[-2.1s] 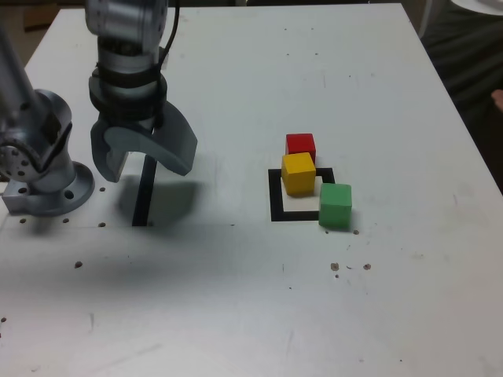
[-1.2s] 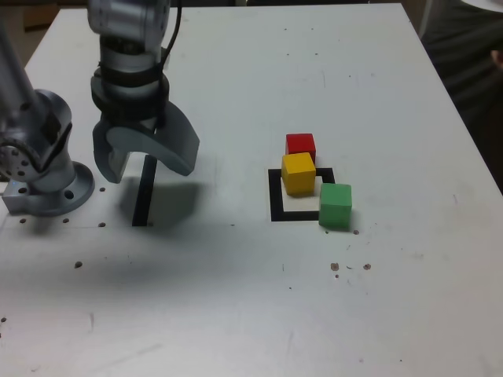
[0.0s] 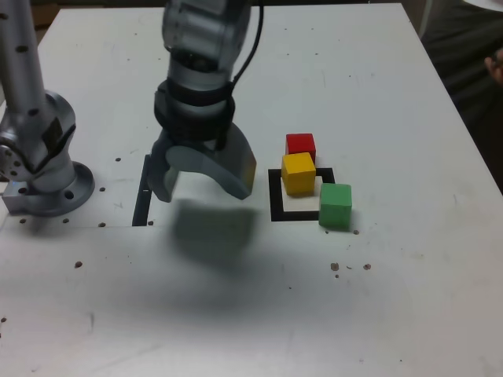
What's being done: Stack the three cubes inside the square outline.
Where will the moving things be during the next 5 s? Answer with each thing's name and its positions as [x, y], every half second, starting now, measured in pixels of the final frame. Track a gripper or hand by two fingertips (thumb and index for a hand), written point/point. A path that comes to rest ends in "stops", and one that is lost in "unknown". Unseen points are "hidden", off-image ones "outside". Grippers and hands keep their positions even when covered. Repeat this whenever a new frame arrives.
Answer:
red cube: [301, 152] [301, 152] [301, 152] [301, 147] [302, 142] [302, 137] [303, 134] stops
yellow cube: [299, 174] [299, 174] [299, 174] [299, 167] [299, 161] [299, 155] [299, 151] stops
gripper: [242, 208]/[173, 189] [272, 222]/[202, 202] [288, 237]/[220, 215] [299, 229]/[234, 208] [300, 216]/[236, 196] [300, 202]/[238, 183] [300, 197]/[238, 179] [292, 187]/[229, 169] [306, 148]/[241, 133] [314, 122]/[253, 108] [321, 127]/[266, 112]

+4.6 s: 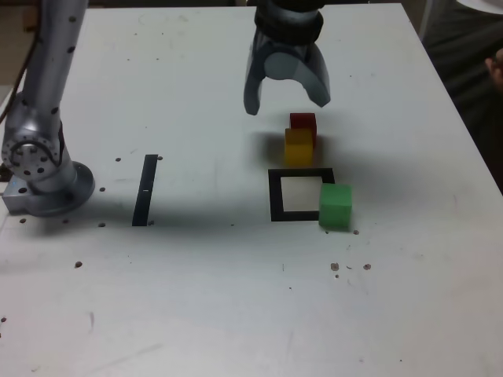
red cube: [303, 131] [303, 131] [303, 131] [302, 131] [297, 128] [288, 117] [275, 108] [277, 135] [279, 161] [287, 178] [299, 188]
gripper: [317, 121]/[257, 107] [321, 131]/[267, 115] [318, 144]/[275, 131] [303, 135]/[285, 130] [304, 134]/[286, 129] [294, 117]/[276, 112] [281, 110]/[261, 105] [278, 149]/[257, 143] [285, 170]/[264, 165] [295, 185]/[274, 179] [307, 191]/[287, 185]

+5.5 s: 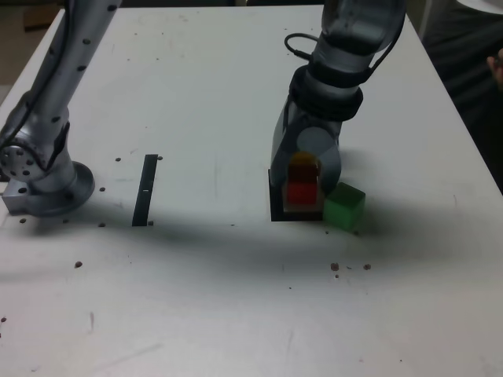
yellow cube: [299, 148] [299, 148] [299, 148] [299, 148] [299, 148] [296, 139] [294, 128] [299, 136] [301, 150] [302, 158] [303, 159]
human hand: [490, 59]/[500, 52] [490, 59]/[501, 52] [490, 58]/[501, 52] [490, 58]/[501, 52] [488, 60]/[500, 52] [486, 59]/[494, 50] [484, 57]/[488, 48] [485, 59]/[496, 53] [488, 61]/[499, 55] stops
gripper: [346, 194]/[283, 177] [344, 163]/[277, 149] [331, 148]/[268, 135] [319, 154]/[268, 142] [296, 156]/[277, 151] [296, 158]/[278, 153] [301, 139]/[282, 135] [308, 147]/[287, 141] [310, 162]/[288, 156] [348, 178]/[285, 160] [343, 165]/[275, 148]

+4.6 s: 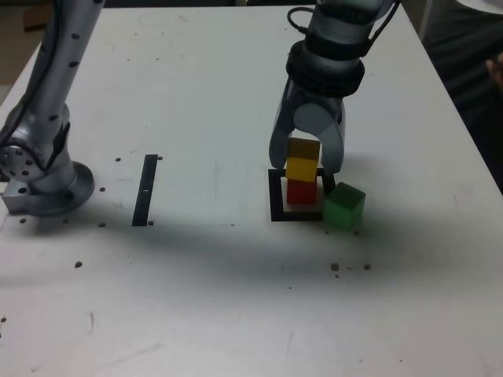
green cube: [344, 207] [344, 207] [344, 207] [344, 207] [344, 207] [344, 207] [344, 207] [344, 207] [344, 207] [329, 197] [314, 188]
gripper: [351, 179]/[285, 159] [342, 159]/[273, 143] [365, 137]/[288, 125] [376, 152]/[299, 151] [380, 167]/[314, 183] [390, 199]/[331, 216] [388, 207]/[338, 223] [379, 215]/[334, 227] [357, 223]/[336, 229] [352, 224]/[334, 230] [347, 231]/[327, 236]

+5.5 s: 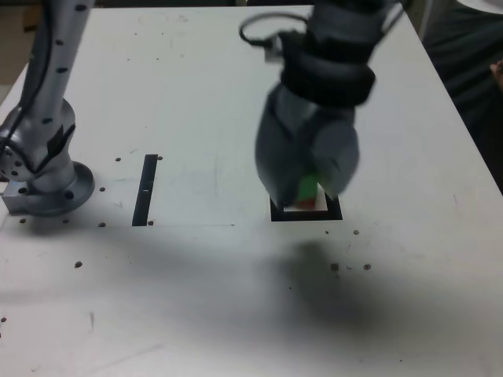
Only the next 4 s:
green cube: [299, 178] [294, 158] [289, 137] [293, 131] [301, 134] [306, 136] stops
human hand: [493, 67]/[501, 62] [490, 66]/[498, 57] [488, 65]/[496, 52] [492, 67]/[498, 53] [497, 70]/[501, 56] stops
gripper: [311, 197]/[284, 199] [282, 166]/[251, 160] [295, 156]/[266, 147] [303, 150]/[275, 141] [335, 164]/[283, 146] [348, 160]/[276, 136] [308, 129]/[233, 109] [234, 132]/[159, 116] [188, 165]/[119, 152]

